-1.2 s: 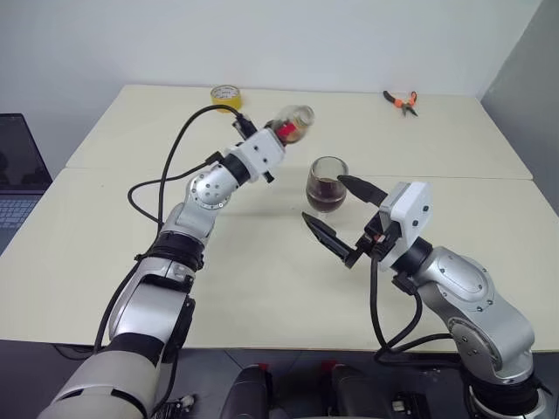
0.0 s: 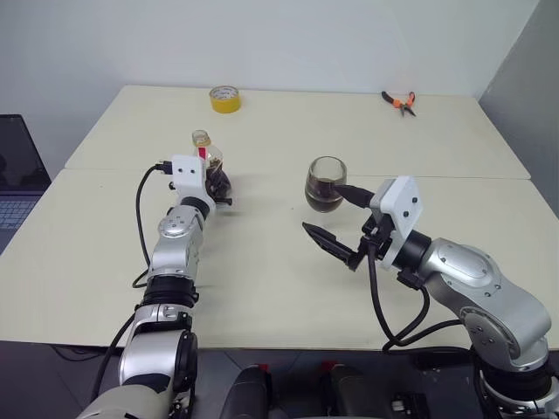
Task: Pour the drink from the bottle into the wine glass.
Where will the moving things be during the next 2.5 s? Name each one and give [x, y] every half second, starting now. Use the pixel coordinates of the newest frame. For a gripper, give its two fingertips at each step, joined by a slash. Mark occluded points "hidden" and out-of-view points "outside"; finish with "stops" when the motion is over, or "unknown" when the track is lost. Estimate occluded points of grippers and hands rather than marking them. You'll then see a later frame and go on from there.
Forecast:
left gripper: [196, 165]/[221, 163] [200, 169]/[225, 168] [195, 173]/[233, 176] [182, 190]/[222, 196] [183, 210]/[223, 215] [192, 220]/[231, 224]
right gripper: [302, 223]/[333, 187] [302, 223]/[333, 187] [302, 225]/[333, 189] [318, 244]/[348, 211] [368, 241]/[404, 230] [376, 237]/[413, 231]

